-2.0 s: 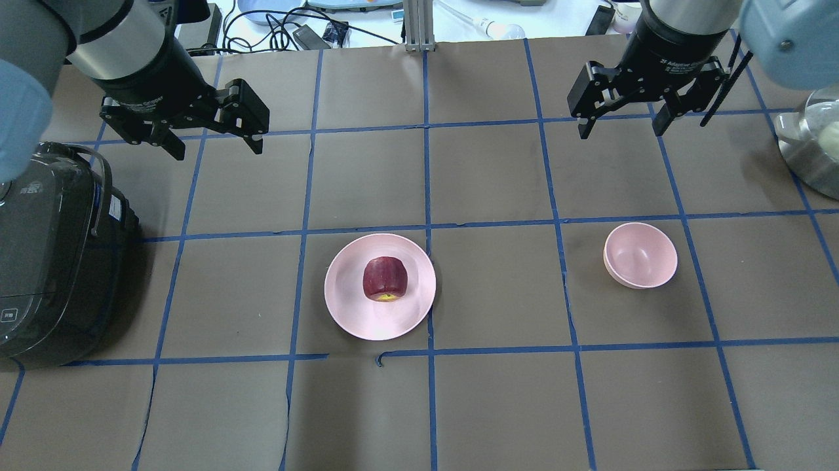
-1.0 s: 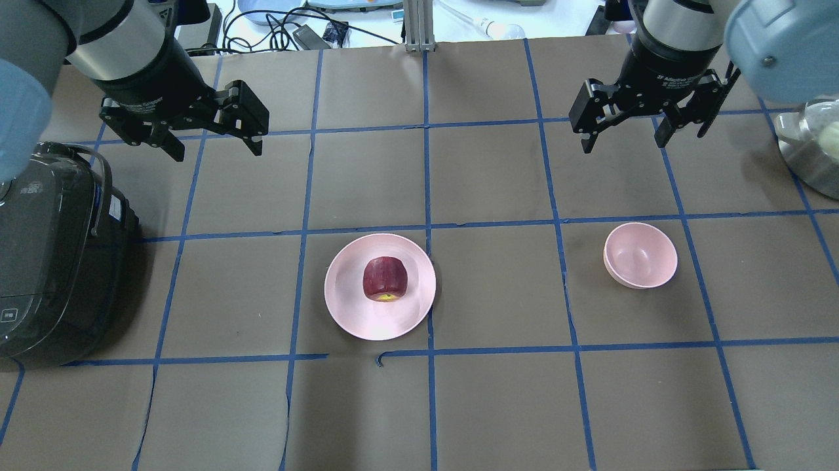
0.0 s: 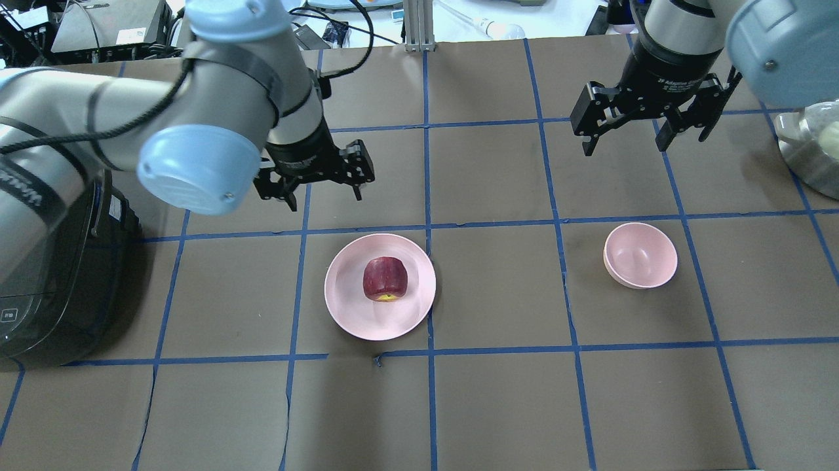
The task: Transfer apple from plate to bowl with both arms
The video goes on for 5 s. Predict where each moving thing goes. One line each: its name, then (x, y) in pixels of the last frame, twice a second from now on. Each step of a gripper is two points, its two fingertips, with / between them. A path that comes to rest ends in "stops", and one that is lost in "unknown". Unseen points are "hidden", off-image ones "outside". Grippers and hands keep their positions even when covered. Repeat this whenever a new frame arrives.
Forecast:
red apple: (384, 279) (384, 279) (384, 279) (385, 275) (391, 253) (409, 210) (424, 206) (439, 208) stops
small pink bowl: (640, 255) (640, 255) (640, 255) (640, 255) (640, 255) (640, 255) (640, 255) (640, 255) (640, 255) (642, 256) (621, 250)
robot's left gripper: (296, 205)/(355, 195) (356, 255)/(407, 245) (363, 281)/(411, 272) (362, 293)/(409, 286) (371, 266)/(413, 260) (389, 224)/(433, 210) (422, 223)/(464, 202) stops
robot's right gripper: (590, 150)/(658, 146) (594, 149)/(663, 146) (600, 154)/(669, 151) (614, 157)/(681, 155) (613, 161)/(681, 160) (620, 161)/(683, 160) (648, 184)/(700, 182) (652, 226)/(699, 222) (650, 251)/(695, 249) (658, 265)/(681, 265) (667, 254)/(669, 254)

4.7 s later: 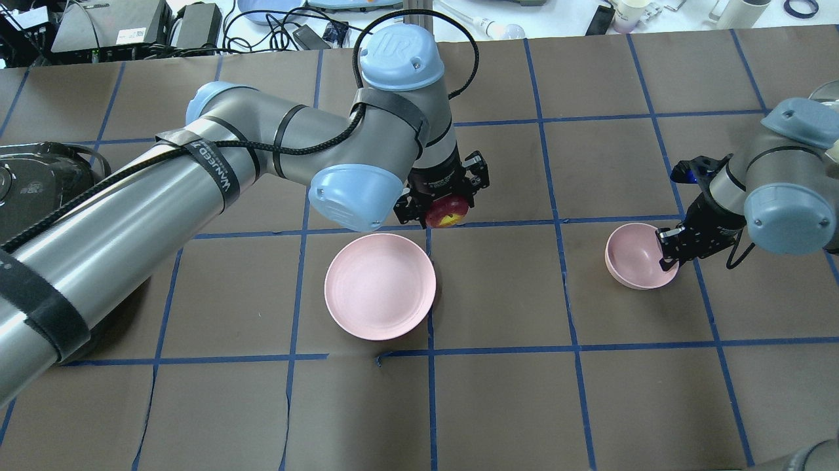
red apple: (446, 208) (443, 206) (440, 204) (440, 205) (440, 208) (444, 213) (469, 231) (497, 258) (501, 273) (502, 268) (493, 263)
small pink bowl: (642, 256) (605, 245) (559, 239) (513, 249) (503, 258) (496, 267) stops
robot's left gripper: (426, 223)/(468, 204) (420, 220)/(463, 201) (419, 219)/(461, 201) (419, 220)/(461, 202) (418, 222)/(461, 203) (422, 227)/(464, 208) (456, 246)/(494, 221) (479, 274)/(513, 248) (478, 280)/(517, 252) (453, 238)/(501, 214) (344, 167)/(408, 157)
robot's right gripper: (664, 265)/(675, 265) (658, 247)/(660, 247) (582, 247)/(583, 247) (540, 259)/(542, 260) (525, 275)/(528, 275) (520, 251)/(553, 258) (573, 206)/(624, 215) (619, 176)/(679, 182) (638, 153)/(702, 155) (636, 136)/(705, 140) (589, 136)/(661, 139)

